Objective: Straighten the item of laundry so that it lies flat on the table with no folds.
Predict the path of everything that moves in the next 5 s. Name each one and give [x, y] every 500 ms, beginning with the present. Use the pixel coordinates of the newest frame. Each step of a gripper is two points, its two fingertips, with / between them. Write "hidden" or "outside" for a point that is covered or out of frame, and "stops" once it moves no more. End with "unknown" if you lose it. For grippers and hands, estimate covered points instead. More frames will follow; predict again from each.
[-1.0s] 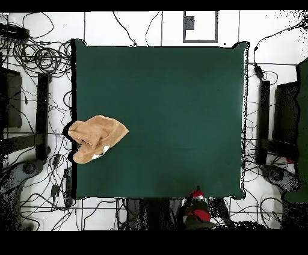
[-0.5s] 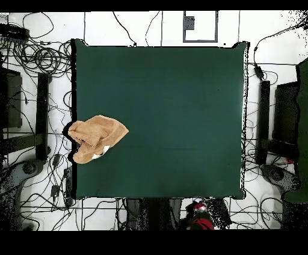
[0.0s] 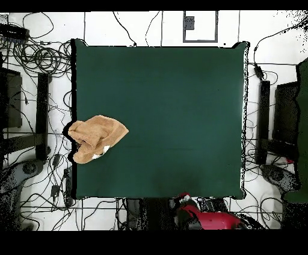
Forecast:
gripper: [187, 195]/[191, 203] [172, 175]/[177, 182] [172, 174]/[176, 182] [171, 174]/[175, 183] [170, 173]/[172, 182] [170, 168]/[172, 177] [166, 163]/[169, 172] [157, 157]/[160, 166] [147, 151]/[150, 159] [141, 146]/[143, 155] [139, 142]/[140, 151]

